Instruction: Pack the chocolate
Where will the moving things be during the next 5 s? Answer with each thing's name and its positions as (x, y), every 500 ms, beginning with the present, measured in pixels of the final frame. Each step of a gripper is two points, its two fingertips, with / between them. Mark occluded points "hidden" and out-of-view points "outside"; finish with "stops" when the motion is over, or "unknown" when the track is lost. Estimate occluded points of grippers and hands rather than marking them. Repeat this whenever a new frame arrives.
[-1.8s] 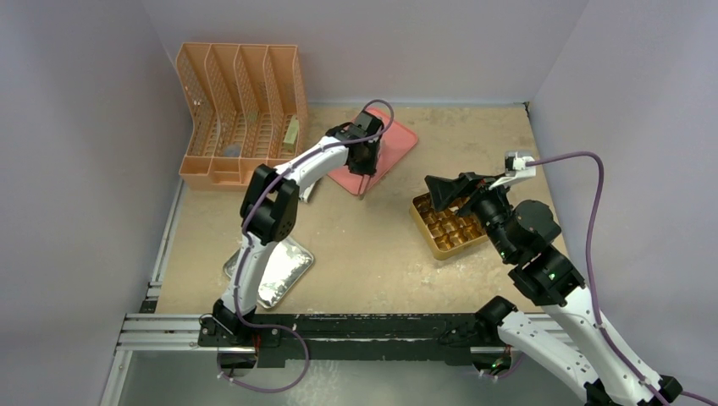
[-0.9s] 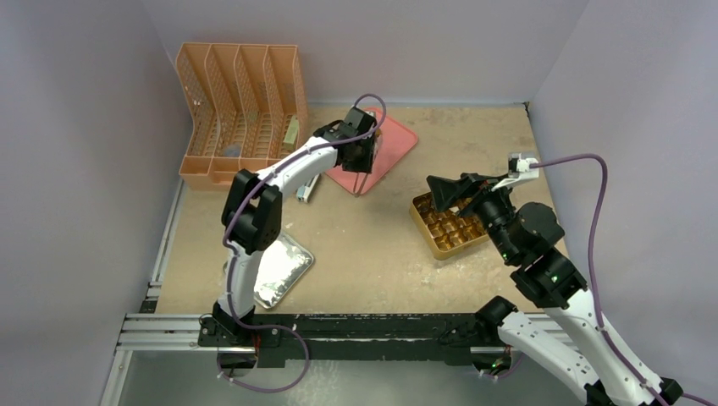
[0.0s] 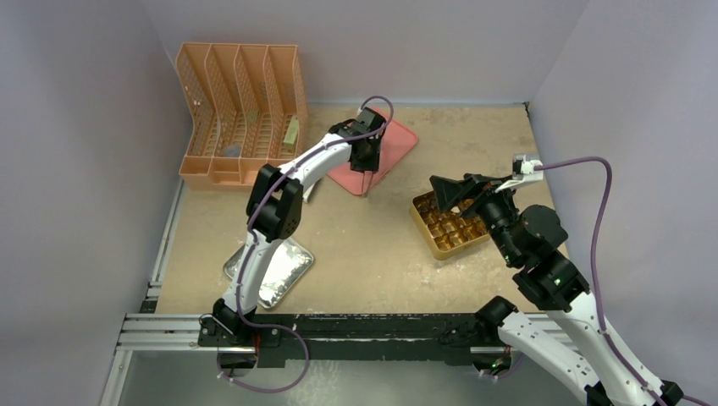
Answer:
pink-tipped metal tongs: (370, 170) (368, 174) (364, 175) (381, 177) (407, 199) (418, 217) (422, 226) (421, 229) (417, 224) (381, 214) (353, 231)
robot's left gripper: (366, 171)/(374, 171) (364, 175)/(370, 175) (360, 178)/(366, 178) (375, 177)/(381, 177) (402, 207)/(408, 208) (419, 224)/(425, 226) (418, 230)/(425, 232) (415, 233)/(424, 236) (410, 227)/(419, 229) (369, 206)/(377, 208) (351, 233)/(359, 235)
robot's right gripper: (433, 175)/(463, 173) (433, 175)/(463, 173) (432, 175)/(463, 173) (433, 175)/(463, 173) (439, 178)/(471, 176) (442, 177)/(474, 176) (442, 177)/(475, 176) (442, 177)/(475, 176) (440, 177)/(472, 176) (418, 185)/(450, 178) (410, 187)/(440, 182)

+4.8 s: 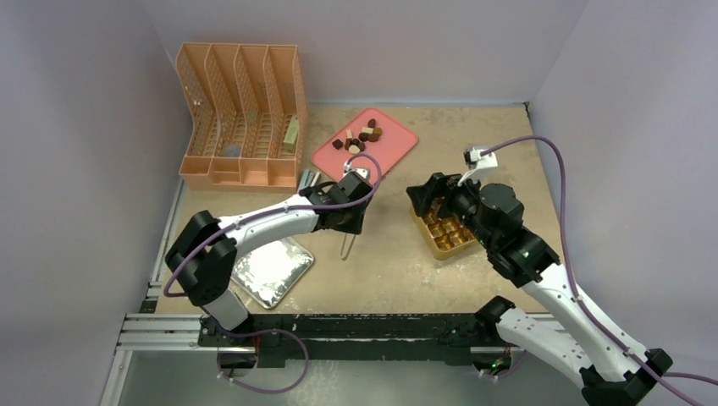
pink-tipped metal tongs: (352, 225) (356, 241) (356, 242) (356, 230) (365, 208) (365, 201) (354, 184) (346, 167) (347, 163) (350, 161) (350, 158)
robot's left gripper: (351, 227)/(359, 228) (349, 239)/(361, 242) (350, 242)/(364, 245) (351, 232)/(360, 234) (358, 213)/(367, 215) (363, 209)/(372, 212) (350, 194)/(359, 196) (339, 176)/(348, 177) (343, 173)/(351, 174) (345, 167)/(353, 168) (344, 163)/(354, 163)
robot's right gripper: (409, 187)/(439, 182) (414, 186)/(444, 182) (414, 186)/(444, 182) (415, 185)/(440, 183) (393, 181)/(393, 181) (371, 188)/(371, 188) (375, 185)/(385, 184) (396, 180)/(421, 177) (403, 184)/(431, 180) stops

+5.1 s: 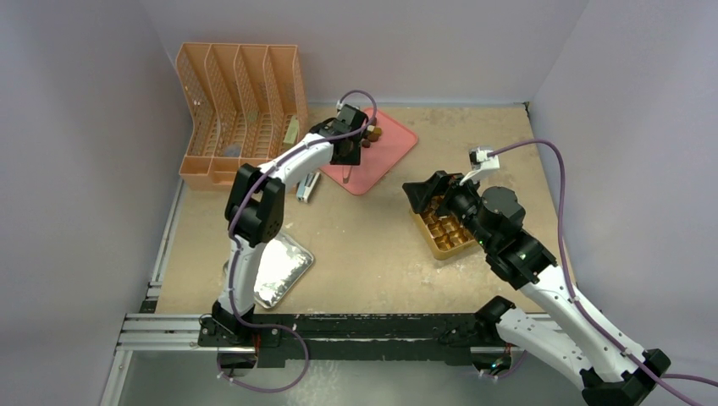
pink-tipped metal tongs: (350, 157) (350, 157) (348, 160) (366, 176) (396, 203) (404, 220) (404, 222) (403, 215) (390, 199) (349, 164) (334, 152)
robot's left gripper: (344, 162)/(353, 163) (345, 162)/(352, 163) (344, 166)/(351, 166) (353, 172)/(359, 173) (391, 207)/(397, 210) (395, 225)/(402, 229) (394, 225)/(403, 230) (395, 219)/(404, 223) (382, 201)/(392, 204) (337, 168)/(347, 168) (325, 162)/(334, 163)
robot's right gripper: (405, 184)/(434, 180) (405, 184)/(434, 180) (408, 185)/(437, 181) (422, 184)/(453, 180) (430, 184)/(462, 180) stops

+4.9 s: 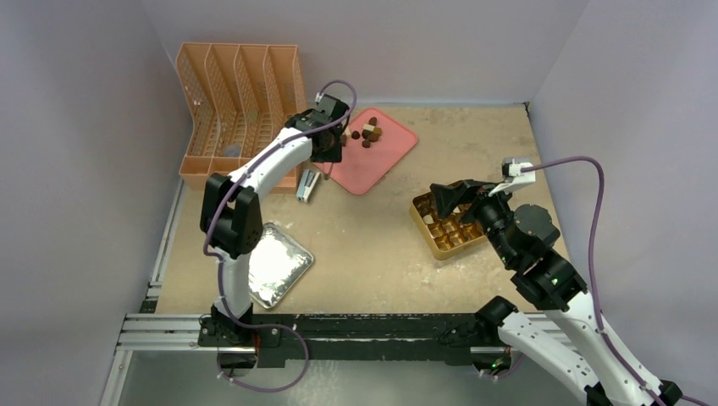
pink-tipped metal tongs: (334, 151) (333, 155) (334, 156) (334, 156) (332, 157) (334, 161) (366, 185) (395, 210) (403, 228) (408, 236) (407, 230)
dark square chocolate: hidden hidden hidden hidden hidden (340, 144) (381, 167) (420, 193) (429, 213) hidden hidden
robot's left gripper: (325, 161)/(335, 161) (324, 163)/(334, 164) (327, 163)/(337, 164) (330, 162)/(337, 162) (328, 165)/(334, 165) (327, 169)/(333, 169) (363, 181)/(368, 182) (392, 222)/(397, 224) (399, 235)/(404, 238) stops

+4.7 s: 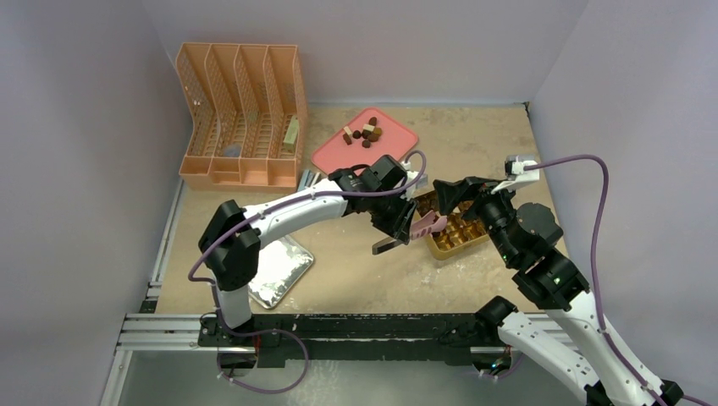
pink-tipped metal tongs: (409, 236) (406, 225) (374, 177) (353, 154) (345, 150) (344, 153) (344, 158) (345, 162) (352, 163) (358, 164) (351, 179)
robot's left gripper: (401, 238)/(408, 243) (398, 230)/(405, 234) (369, 182)/(378, 185) (342, 160)/(351, 161) (337, 154)/(346, 154) (340, 158)/(349, 158) (339, 163)/(348, 163) (339, 169)/(345, 169) (340, 167)/(345, 166) (352, 168)/(357, 168) (345, 193)/(351, 194)

